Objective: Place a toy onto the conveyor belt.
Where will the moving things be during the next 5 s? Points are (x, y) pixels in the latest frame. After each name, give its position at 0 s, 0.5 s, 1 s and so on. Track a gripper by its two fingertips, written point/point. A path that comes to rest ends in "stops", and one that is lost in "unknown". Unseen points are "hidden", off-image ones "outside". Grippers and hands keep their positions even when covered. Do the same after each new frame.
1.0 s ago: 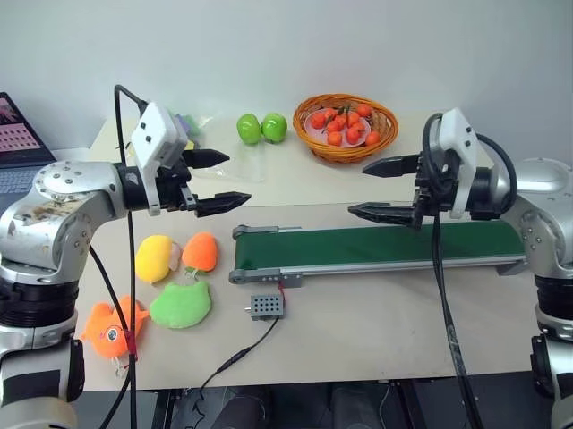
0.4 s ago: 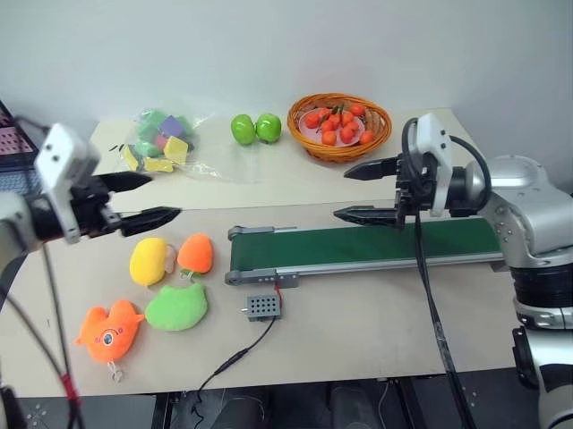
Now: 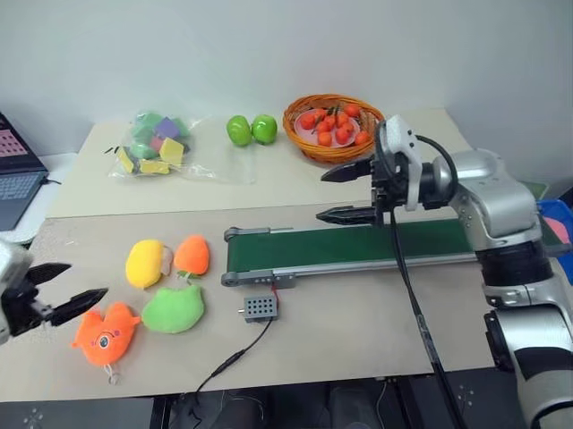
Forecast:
orange plush toy: (106, 333) (101, 340) (105, 340) (71, 303) (38, 265) (191, 216) (241, 246) (253, 251) (306, 245) (359, 238) (412, 233)
left gripper: (72, 265)/(108, 290) (57, 317)/(97, 333) (93, 331)/(122, 341) (65, 298)/(82, 304) (38, 265)/(43, 267) (186, 215)/(192, 217) (236, 239)/(244, 245) (232, 233)/(252, 253) (229, 213)/(249, 241) (225, 194)/(246, 229) (226, 171)/(249, 211)
right gripper: (321, 179)/(315, 216) (312, 180)/(312, 218) (302, 195)/(308, 236) (304, 193)/(309, 233) (307, 190)/(310, 231) (313, 188)/(313, 229) (324, 187)/(320, 228) (331, 186)/(325, 227) (341, 183)/(334, 222) (351, 180)/(343, 217) (356, 178)/(347, 213)

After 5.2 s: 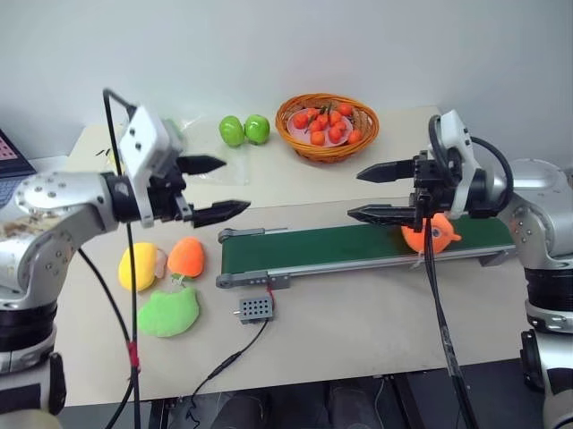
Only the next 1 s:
orange plush toy: (430, 231) (473, 226) hidden
left gripper: (227, 163)/(251, 203) (238, 139)/(262, 184) (240, 138)/(263, 184)

